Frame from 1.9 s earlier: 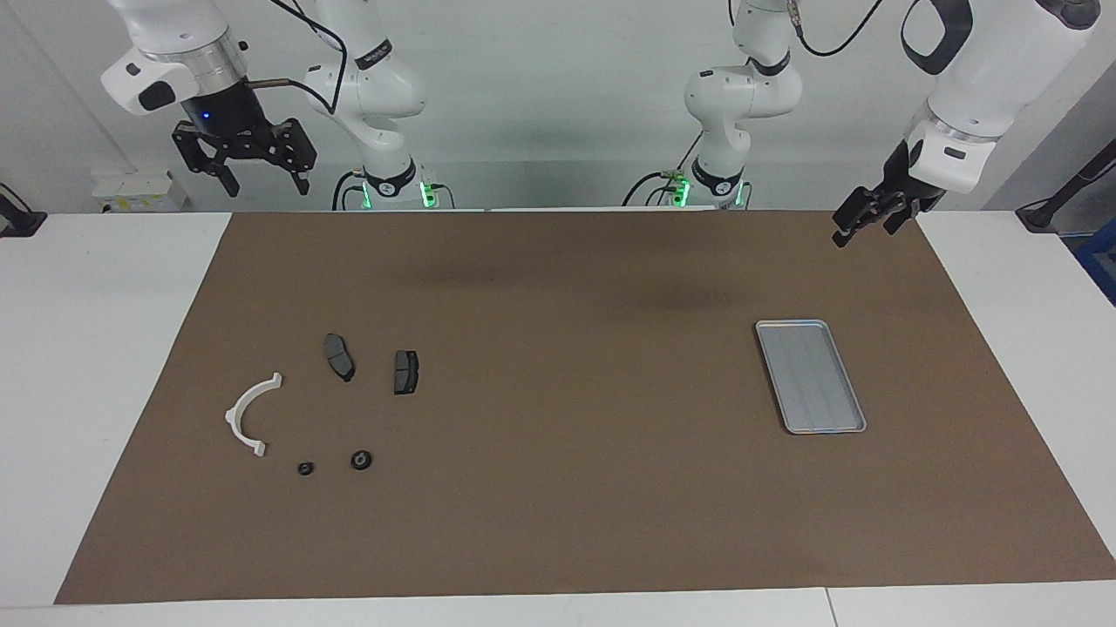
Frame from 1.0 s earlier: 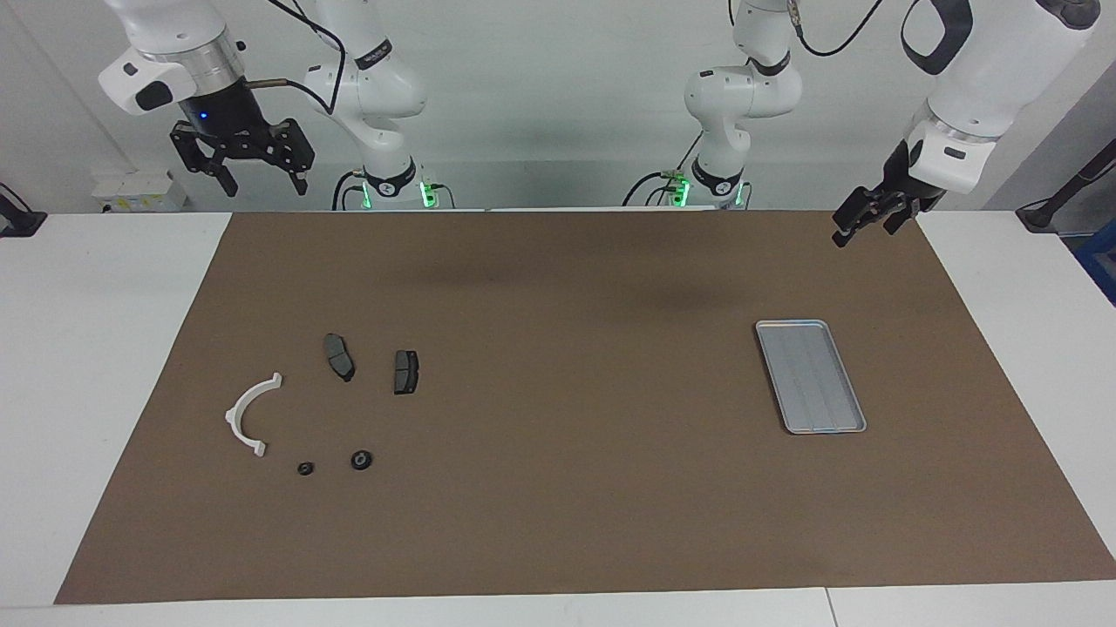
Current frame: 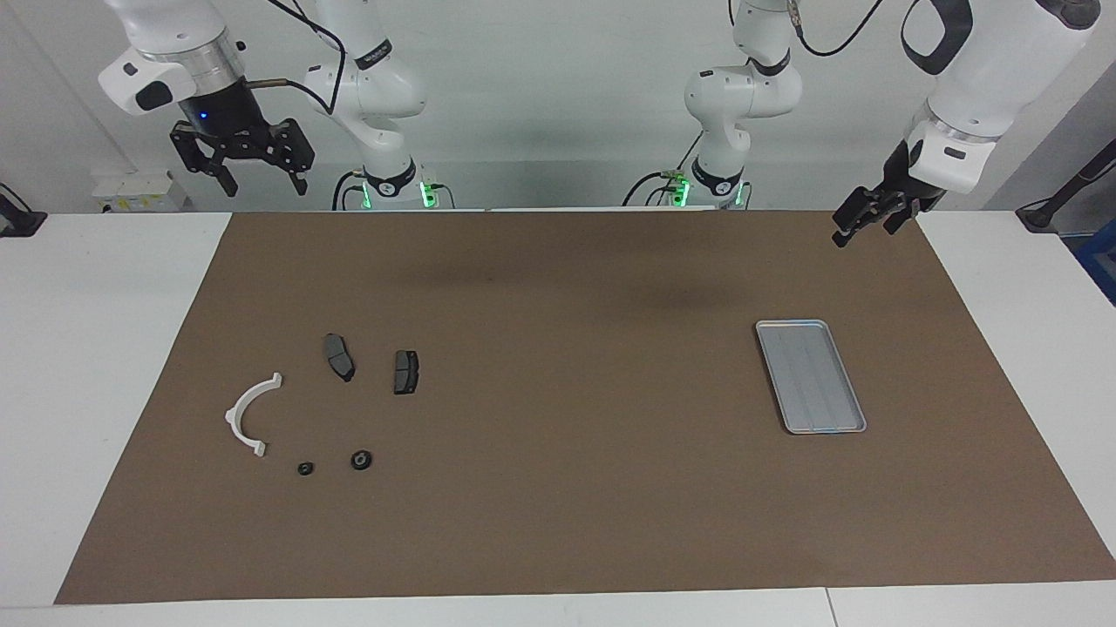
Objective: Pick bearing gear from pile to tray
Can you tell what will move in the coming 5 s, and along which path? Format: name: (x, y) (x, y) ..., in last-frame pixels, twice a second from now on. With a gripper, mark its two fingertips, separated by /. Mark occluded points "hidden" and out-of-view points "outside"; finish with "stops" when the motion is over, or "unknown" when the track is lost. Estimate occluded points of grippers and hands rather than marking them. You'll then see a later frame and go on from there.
robot's right gripper: (235, 192)/(300, 191) (233, 192)/(297, 191) (232, 192)/(297, 191) (232, 192)/(297, 191) (232, 192)/(297, 191) (232, 192)/(297, 191) (232, 192)/(297, 191) (233, 210)/(298, 210) (242, 261)/(304, 261) (253, 329)/(313, 328) (266, 384)/(324, 383)

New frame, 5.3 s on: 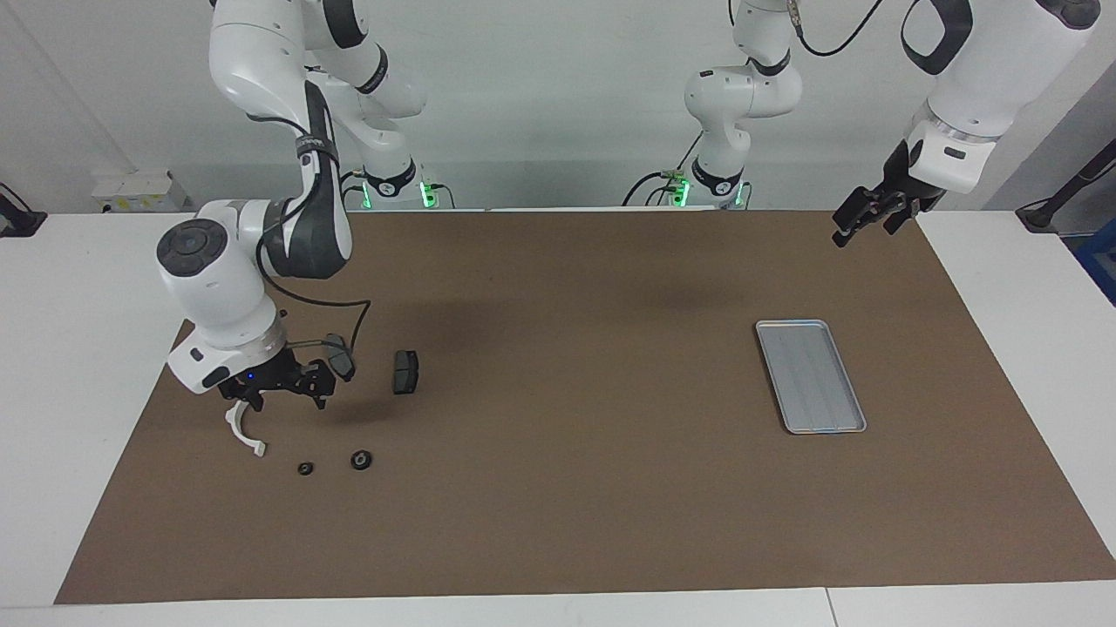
robot's right gripper: (261, 406)/(319, 404) (270, 438)/(326, 436) (274, 452)/(329, 450) (275, 462)/(329, 460) (277, 469)/(331, 467) (275, 474)/(326, 471) (276, 475)/(324, 473) (282, 479)/(317, 477) (284, 479)/(318, 477) (283, 473)/(312, 472) (291, 472)/(305, 472)

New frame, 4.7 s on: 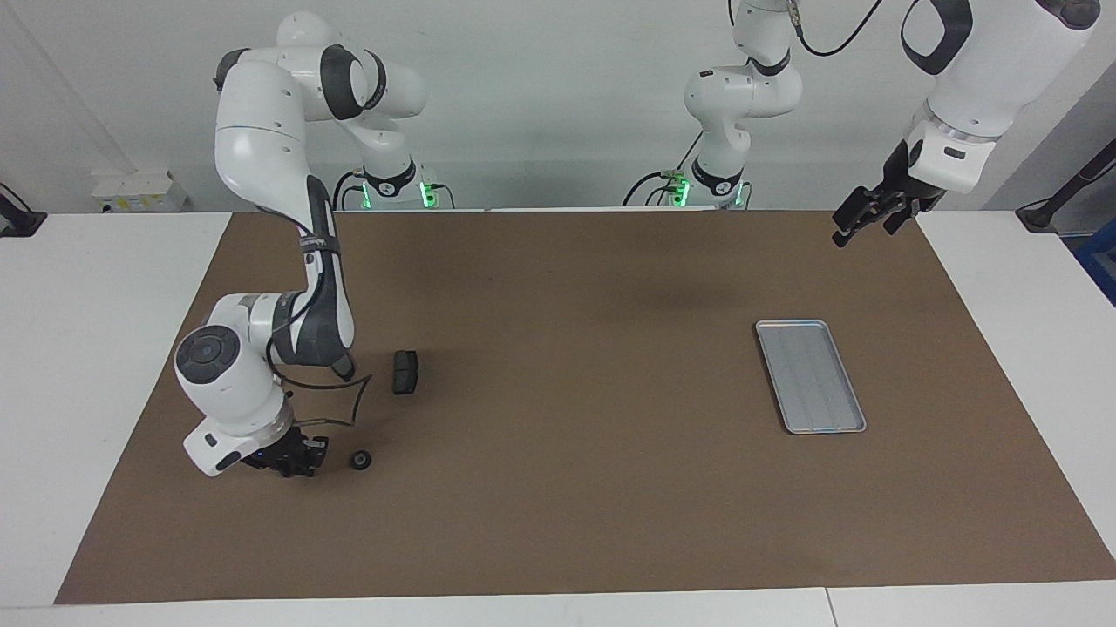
small black bearing gear: (300, 468) (296, 457) (293, 446) (289, 437) (289, 437) (288, 437) (286, 436) (284, 435) (281, 435) (275, 435) (271, 437)
robot's right gripper: (286, 473)/(309, 472) (288, 472)/(302, 472) (281, 453)/(296, 453) (282, 438)/(296, 438) (282, 438)/(296, 438) (281, 438)/(296, 438) (274, 435)/(288, 435) (277, 435)/(291, 435) (271, 434)/(286, 434) (264, 435)/(280, 434) (258, 437)/(274, 437)

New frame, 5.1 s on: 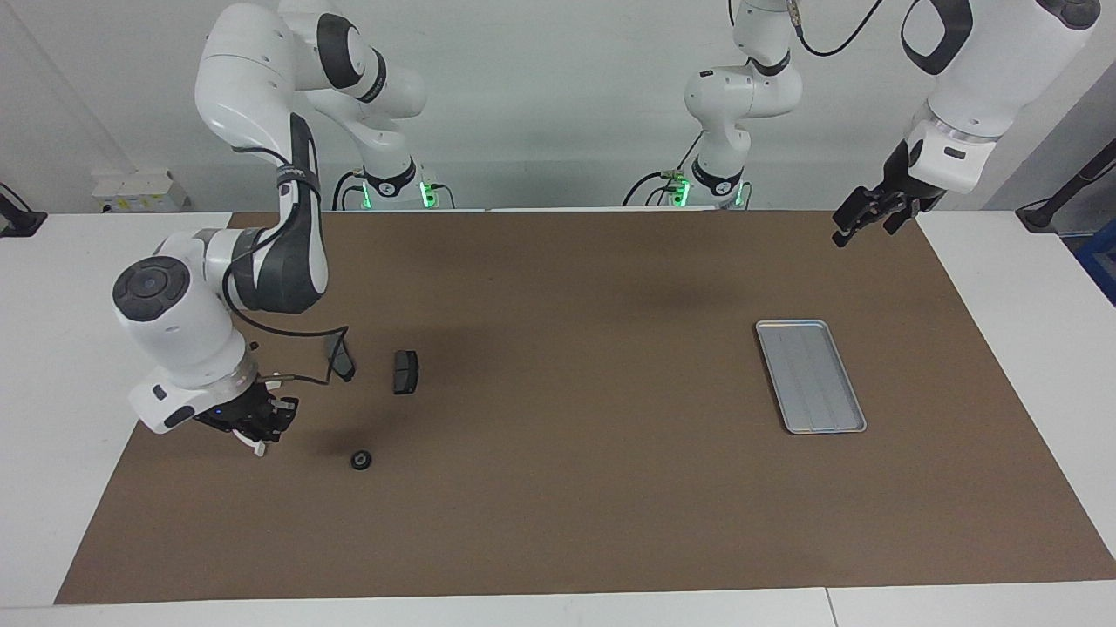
small black bearing gear: (270, 437) (264, 440) (260, 437) (279, 418) (381, 340) (505, 282) (564, 274) (602, 295) (609, 315) (614, 334) (614, 338)
robot's left gripper: (843, 241)/(890, 229) (843, 241)/(890, 229) (843, 241)/(890, 229) (843, 241)/(890, 229) (843, 241)/(890, 229) (843, 241)/(890, 229) (844, 241)/(890, 229) (841, 242)/(888, 230) (837, 245)/(882, 233) (823, 252)/(867, 239) (793, 264)/(834, 248)
robot's right gripper: (258, 437)/(274, 437) (252, 440)/(268, 440) (247, 435)/(264, 435) (259, 424)/(275, 424) (373, 335)/(388, 338) (495, 278)/(509, 283) (568, 260)/(582, 265) (591, 293)/(603, 297) (612, 319)/(623, 323) (610, 337)/(621, 341) (608, 338)/(619, 342)

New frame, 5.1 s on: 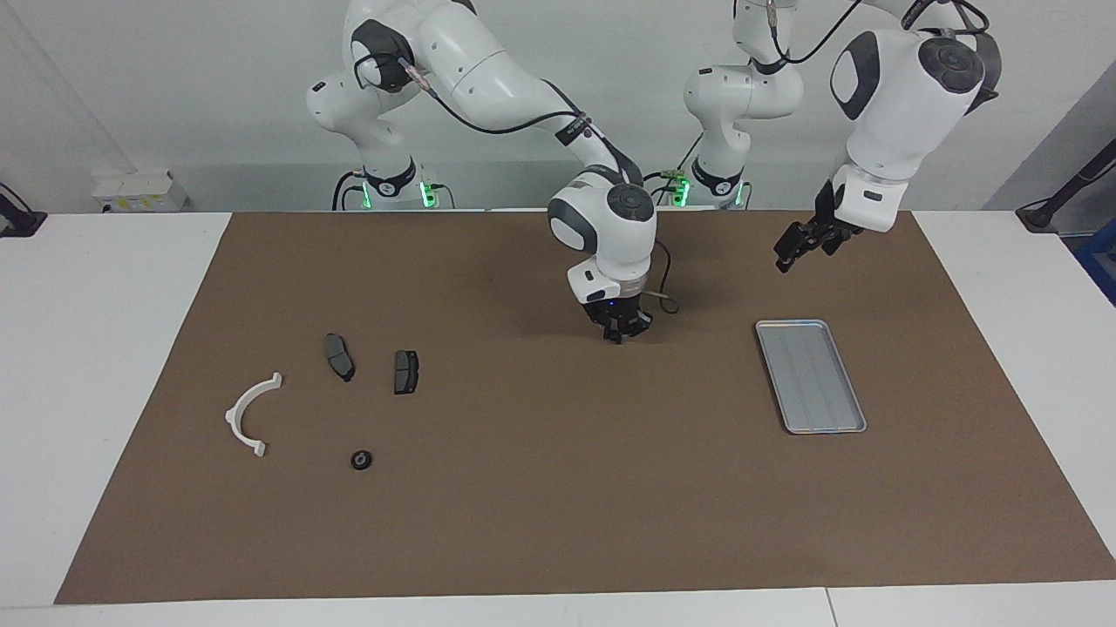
small black bearing gear: (614, 338) (612, 336) (612, 336) (612, 336) (612, 336) (612, 336) (611, 337) (611, 339) (609, 340) (656, 334) (771, 330)
robot's left gripper: (786, 268)/(828, 251) (774, 282)/(813, 263) (737, 305)/(774, 284) (616, 345)/(652, 323) (602, 351)/(635, 332) (609, 348)/(633, 336) (609, 349)/(630, 339) (607, 348)/(627, 338) (607, 346)/(617, 342) (645, 341)/(655, 336) (781, 336)/(792, 334)
robot's right gripper: (608, 338)/(619, 342) (568, 331)/(608, 352) (474, 324)/(527, 340) (348, 336)/(405, 342) (286, 367)/(344, 364) (299, 392)/(354, 390) (313, 414)/(363, 419) (329, 423)/(377, 433) (325, 446)/(374, 457) stops

